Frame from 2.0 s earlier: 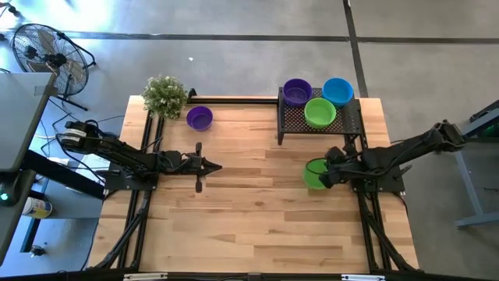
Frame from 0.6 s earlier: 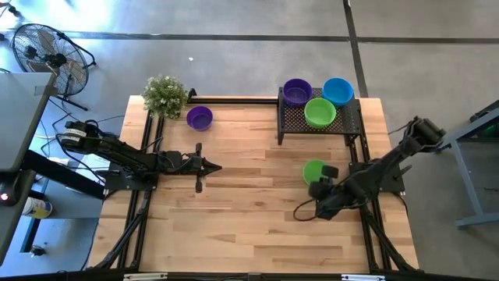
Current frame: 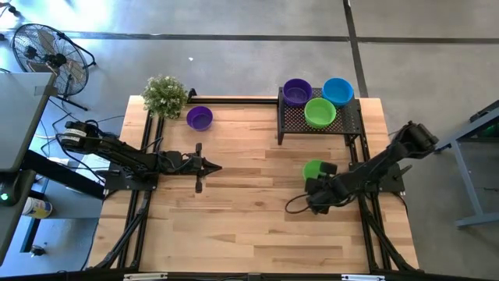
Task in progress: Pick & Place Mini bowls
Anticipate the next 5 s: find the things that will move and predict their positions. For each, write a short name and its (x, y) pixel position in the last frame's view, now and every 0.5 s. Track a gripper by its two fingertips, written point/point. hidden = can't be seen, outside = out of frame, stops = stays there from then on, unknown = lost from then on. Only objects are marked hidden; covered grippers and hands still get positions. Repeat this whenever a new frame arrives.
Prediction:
green mini bowl: (317, 173) (317, 171) (313, 140) (319, 113) stops
robot's left gripper: (222, 168)/(222, 168) (222, 169)/(222, 169) (222, 169)/(222, 169) (222, 169)/(222, 169) (222, 168)/(222, 168) (222, 169)/(222, 169) (221, 165)/(221, 165) (215, 140)/(215, 140) (209, 124)/(210, 126) (208, 124)/(213, 129) (211, 126)/(213, 130)
robot's right gripper: (315, 188)/(316, 183) (315, 186)/(315, 186) (310, 152)/(310, 152) (318, 119)/(318, 119) (315, 123)/(315, 123) (311, 121)/(313, 117) (309, 117)/(309, 117) (296, 138)/(296, 138) (290, 152)/(290, 151) (290, 157)/(290, 157) (290, 157)/(290, 157)

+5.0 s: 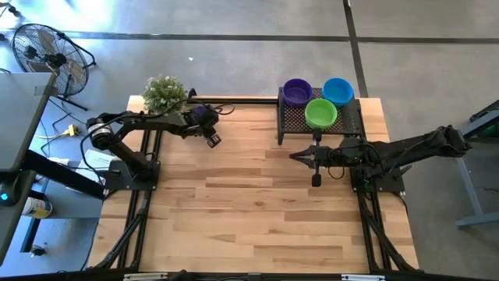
purple mini bowl: (201, 118) (224, 135) (247, 153) (255, 159) (254, 161) (252, 162) (252, 162) (252, 162) (251, 162) (251, 161) (255, 159)
robot's left gripper: (210, 125)/(213, 129) (216, 139)/(216, 139) (248, 165)/(248, 165) (257, 172)/(257, 172) (250, 174)/(250, 176) (245, 172)/(245, 172) (232, 164)/(232, 164) (225, 160)/(225, 160) stops
robot's right gripper: (290, 157)/(290, 157) (290, 157)/(290, 157) (291, 164)/(291, 163) (291, 165)/(291, 165) (291, 165)/(291, 165) (281, 166)/(281, 165) (268, 174)/(268, 168) (260, 177)/(259, 168) (256, 177)/(255, 169) (256, 176)/(255, 171) (256, 173)/(256, 173)

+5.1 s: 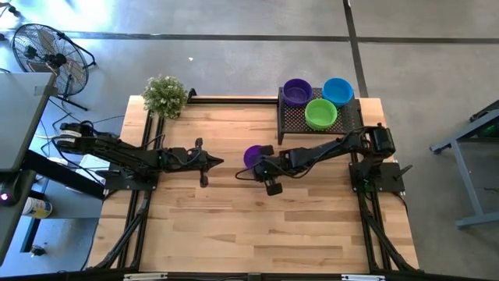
purple mini bowl: (257, 158) (265, 147) (289, 98) (295, 89) (297, 90) stops
robot's left gripper: (224, 161)/(224, 161) (219, 157)/(219, 157) (214, 154)/(214, 154) (213, 154)/(213, 154) (213, 154)/(213, 154) (213, 154)/(213, 154) (213, 154)/(213, 154) (213, 156)/(213, 156) (209, 155)/(209, 155) (207, 159)/(207, 159) (202, 159)/(202, 159)
robot's right gripper: (258, 173)/(258, 173) (266, 164)/(266, 163) (285, 106)/(285, 106) (293, 98)/(293, 98) (293, 97)/(293, 97) (293, 100)/(293, 100) (292, 102)/(293, 99) (287, 103)/(287, 103) (290, 120)/(290, 120) (300, 136)/(300, 136) (308, 136)/(308, 136)

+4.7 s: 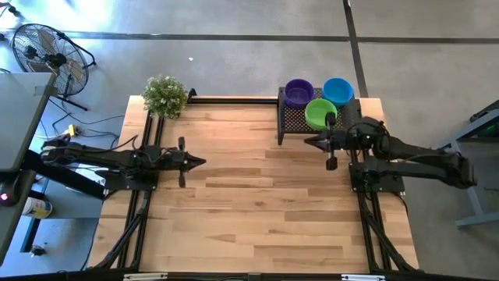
robot's left gripper: (206, 162)/(206, 162) (200, 158)/(200, 158) (199, 155)/(199, 155) (197, 148)/(197, 148) (198, 149)/(198, 149) (197, 142)/(197, 142) stops
robot's right gripper: (304, 141)/(304, 141) (312, 131)/(312, 131) (321, 135)/(321, 135) (323, 134)/(323, 134) (322, 138)/(322, 138) (316, 138)/(316, 138) stops

